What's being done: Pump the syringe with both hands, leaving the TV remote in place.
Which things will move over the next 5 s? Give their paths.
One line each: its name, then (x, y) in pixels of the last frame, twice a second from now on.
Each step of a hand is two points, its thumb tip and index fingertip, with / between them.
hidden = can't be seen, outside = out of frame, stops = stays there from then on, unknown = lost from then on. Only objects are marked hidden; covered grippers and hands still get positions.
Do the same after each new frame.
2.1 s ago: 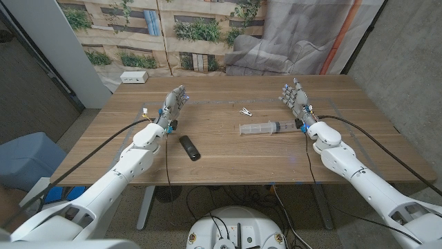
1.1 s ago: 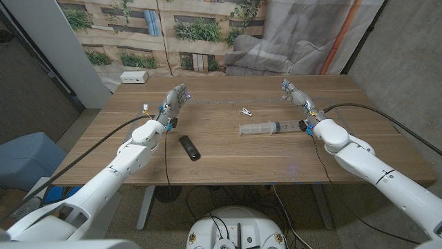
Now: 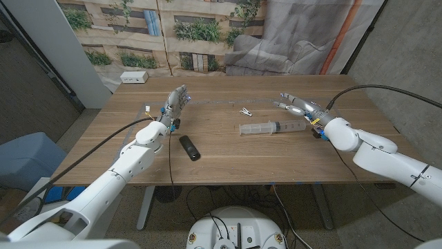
left robot hand: (184, 90)/(185, 86) (184, 91)/(186, 86) (183, 92)/(186, 88) (183, 93)/(186, 89) (184, 95)/(186, 91) (184, 98)/(187, 94) (184, 100)/(187, 96) stops
right robot hand: (274, 103)/(280, 94) (277, 114)/(283, 100) (278, 121)/(282, 104) (279, 129)/(280, 109) (282, 134)/(280, 112) (284, 137)/(280, 115) (286, 137)/(279, 118) (287, 136)/(282, 119) (289, 134)/(285, 120) stops

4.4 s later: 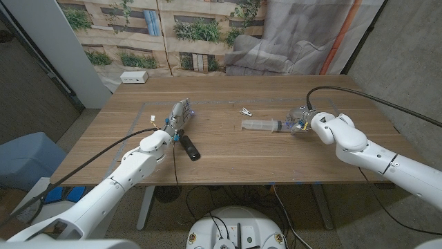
large clear plastic syringe: (275, 126) (274, 124) (272, 119) (269, 112) (263, 105) (260, 99) (258, 97) (256, 95) (253, 93) stops
left robot hand: (184, 103)/(187, 99) (185, 103)/(188, 99) (185, 101)/(188, 97) (182, 96)/(186, 92) (181, 88)/(185, 85) (180, 80)/(186, 76) (185, 72)/(191, 69) (192, 66)/(199, 63) (202, 62)/(210, 59) (211, 60)/(219, 57) (218, 65)/(225, 59)
right robot hand: (290, 133)/(287, 121) (290, 133)/(286, 120) (288, 129)/(285, 116) (285, 123)/(283, 109) (278, 118)/(276, 105) (274, 114)/(274, 102) (271, 113)/(272, 100) (268, 112)/(269, 100) (265, 111)/(266, 99) stops

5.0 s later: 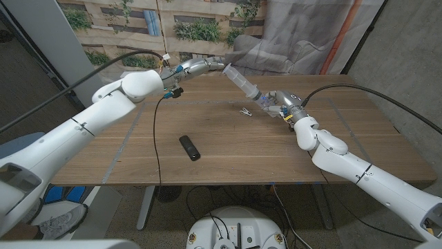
left robot hand: (218, 65)/(225, 59) (221, 67)/(228, 62) (224, 70)/(230, 64) (227, 72)/(233, 66) (229, 73)/(235, 67) (231, 74)/(237, 69) (232, 75)/(238, 70) (233, 76)/(239, 72) (235, 78)/(242, 74) (238, 80)/(244, 76) (239, 81)/(246, 77)

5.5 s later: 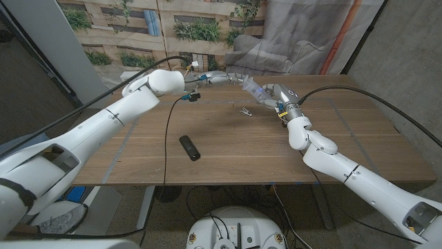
large clear plastic syringe: (260, 95) (261, 95) (260, 94) (259, 94) (259, 94) (259, 95) (261, 96) (264, 97) (267, 100) (270, 105) (272, 109)
left robot hand: (241, 82)/(248, 77) (243, 81)/(250, 76) (241, 80)/(248, 76) (238, 79)/(243, 75) (233, 74)/(237, 70) (227, 69)/(230, 64) (218, 66)/(221, 62) (208, 66)/(211, 62) (198, 68)/(201, 64) (189, 73)/(191, 69) (182, 79)/(184, 75)
right robot hand: (260, 102)/(263, 89) (260, 102)/(263, 89) (260, 101)/(263, 89) (260, 101)/(263, 89) (260, 102)/(264, 89) (261, 103)/(264, 91) (263, 104)/(265, 92) (267, 105)/(267, 92) (270, 107)/(268, 93) (273, 111)/(271, 97) (274, 116)/(272, 102)

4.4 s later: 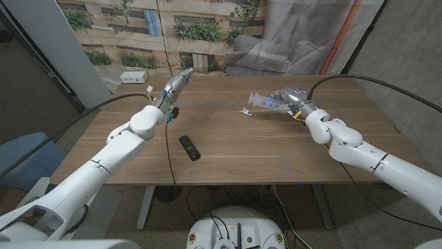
large clear plastic syringe: (269, 104) (272, 109) (273, 113) (274, 117) (274, 120) stops
left robot hand: (191, 71)/(193, 68) (182, 78)/(184, 74) (180, 83)/(182, 78) (178, 87)/(180, 83) (177, 90)/(178, 86) stops
right robot hand: (272, 109)/(271, 96) (274, 116)/(272, 102) (275, 119)/(273, 106) (276, 123)/(273, 110) (277, 125)/(273, 112) (276, 126)/(271, 113) (276, 128)/(270, 113) (275, 129)/(268, 112) (273, 128)/(266, 110) (269, 121)/(265, 105) (264, 109)/(264, 98)

